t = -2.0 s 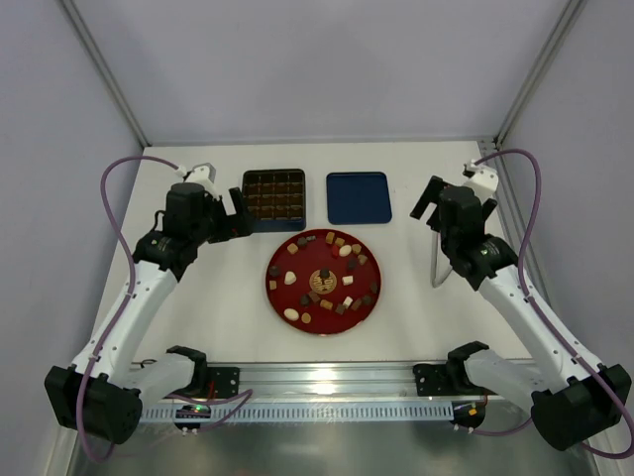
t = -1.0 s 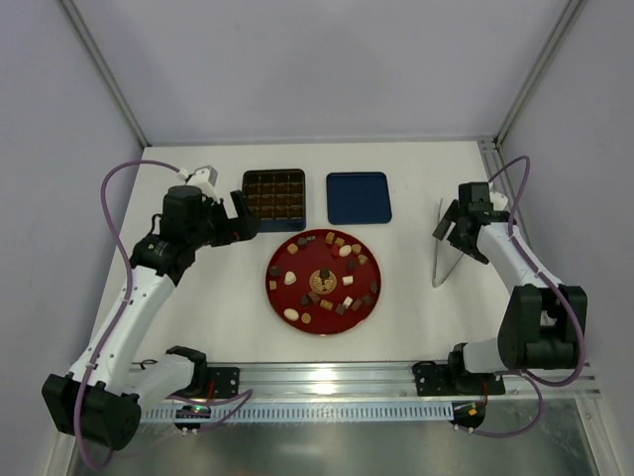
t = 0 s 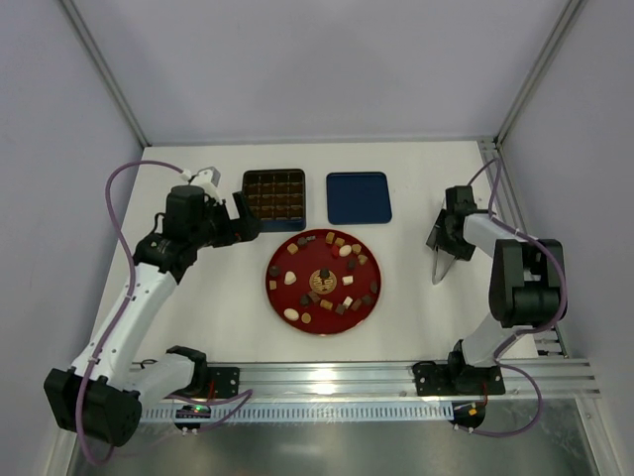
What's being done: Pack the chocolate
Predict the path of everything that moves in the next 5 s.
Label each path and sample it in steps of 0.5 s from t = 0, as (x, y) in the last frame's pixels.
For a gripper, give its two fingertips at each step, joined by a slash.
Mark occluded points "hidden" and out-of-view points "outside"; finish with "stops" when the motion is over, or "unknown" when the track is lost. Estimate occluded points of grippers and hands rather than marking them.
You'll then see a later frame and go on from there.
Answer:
metal tongs: (446, 239) (440, 223) (434, 221) (434, 219) (434, 218) (432, 218) (430, 219) (429, 209) (429, 207) (411, 218) (383, 245)
robot's right gripper: (435, 249)/(456, 258) (428, 233)/(452, 242) (422, 234)/(447, 242) (422, 231)/(445, 240) (422, 230)/(447, 241) (424, 228)/(443, 236) (420, 230)/(438, 235) (421, 219)/(439, 224) (422, 214)/(438, 218) (404, 224)/(418, 226) (378, 252)/(392, 252)

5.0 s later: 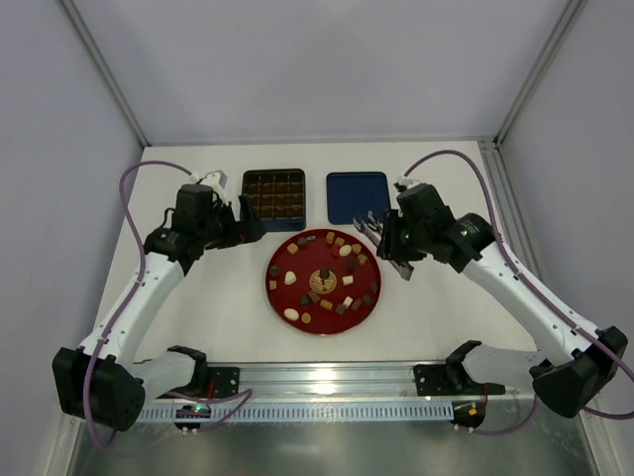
metal tongs: (383, 244) (377, 262) (374, 277) (364, 261) (352, 239) (335, 216) (299, 190) (274, 180) (273, 185) (272, 194) (273, 198)
dark square chocolate: (351, 265) (351, 265) (351, 265) (342, 244) (331, 220) (315, 195) (278, 168) (253, 159) (254, 164) (253, 175) (253, 179)
robot's left gripper: (233, 235)/(264, 230) (233, 236)/(264, 230) (233, 236)/(264, 230) (233, 236)/(264, 230) (233, 236)/(264, 230) (227, 233)/(258, 227) (188, 233)/(222, 219) stops
robot's right gripper: (378, 252)/(392, 252) (372, 283)/(385, 283) (368, 287)/(381, 287) (366, 287)/(375, 287) (366, 273)/(374, 273) (324, 211)/(332, 210) (288, 186)/(295, 184) (269, 189)/(276, 187) (271, 193)/(278, 191) (272, 202)/(278, 199) (272, 206)/(278, 203)

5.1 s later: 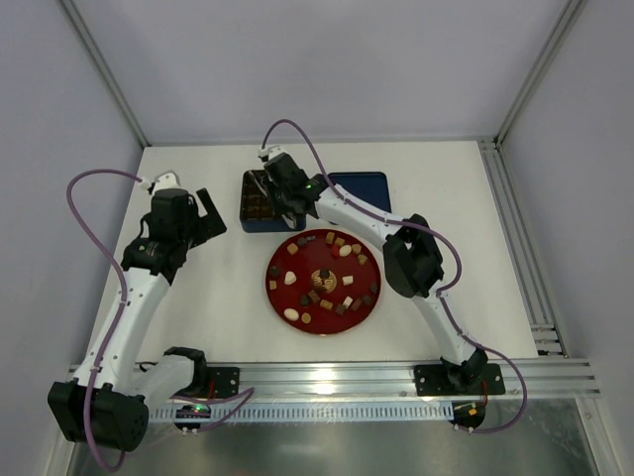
metal tongs: (273, 198) (270, 193) (278, 189) (324, 225) (367, 262) (375, 288) (371, 293) (369, 295) (366, 288) (345, 244) (300, 180)
white rectangular chocolate: (348, 281) (348, 281) (348, 281) (348, 281) (348, 281) (348, 281) (348, 281) (348, 280) (346, 271) (326, 224) (282, 161)
robot's right gripper: (271, 206)/(279, 203) (268, 202)/(278, 198) (276, 196)/(286, 192) (321, 219)/(331, 216) (362, 270)/(373, 268) (369, 297)/(382, 295) (368, 301)/(381, 298) (364, 303)/(377, 300) (365, 298)/(375, 296) (343, 248)/(353, 245) (296, 186)/(304, 184)

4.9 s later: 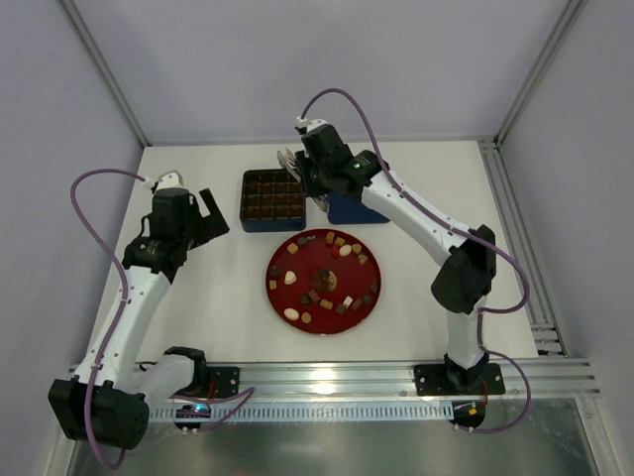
metal tongs: (303, 179) (288, 183) (282, 187) (282, 189) (284, 192) (284, 192) (284, 190) (309, 190) (347, 245) (353, 284) (348, 289)
white rectangular chocolate: (284, 160) (270, 165) (263, 169) (264, 170) (267, 174) (267, 181) stops
robot's right gripper: (302, 189)/(310, 187) (283, 191)/(291, 189) (281, 195)/(288, 193) (281, 196)/(288, 194) (282, 200)/(290, 198) (281, 201)/(291, 197) (282, 199)/(293, 196) (298, 187)/(311, 184) (348, 262)/(361, 258) (351, 297)/(363, 292) (345, 297)/(357, 292)

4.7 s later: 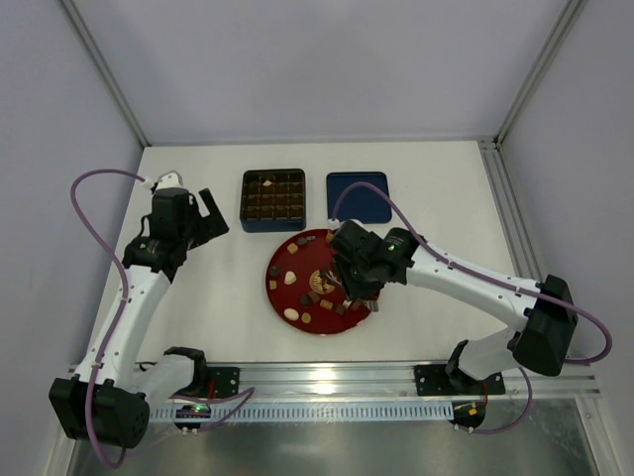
metal tongs: (349, 290) (347, 289) (346, 289) (343, 284) (340, 277) (336, 269) (334, 268) (332, 266) (331, 264) (332, 261) (333, 258)
dark rounded chocolate: (324, 274) (324, 274) (324, 274) (322, 270) (320, 263) (317, 256) (315, 254) (314, 251) (313, 249) hidden hidden
robot's right gripper: (347, 296)/(359, 292) (344, 297)/(356, 292) (344, 296)/(355, 291) (342, 289)/(352, 285) (341, 285)/(351, 281) (331, 276)/(344, 271) (330, 276)/(343, 270) stops

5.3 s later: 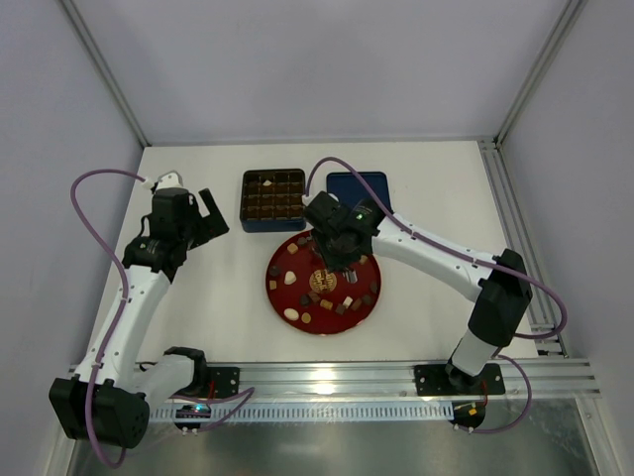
metal tongs: (334, 257) (334, 257) (329, 262) (329, 260) (329, 260) (329, 258) (318, 228) (307, 198) (298, 187) (296, 189) (297, 193)
dark rounded chocolate: hidden hidden (310, 246) hidden hidden hidden hidden (288, 174) (281, 169) (280, 172) (282, 177)
robot's right gripper: (330, 269)/(340, 265) (330, 269)/(340, 264) (328, 273)/(337, 268) (326, 273)/(337, 268) (326, 273)/(337, 268) (328, 270)/(337, 265) (319, 219)/(328, 216) (304, 196)/(313, 193) (294, 190)/(303, 188) (293, 197)/(301, 194) (294, 198)/(302, 195)

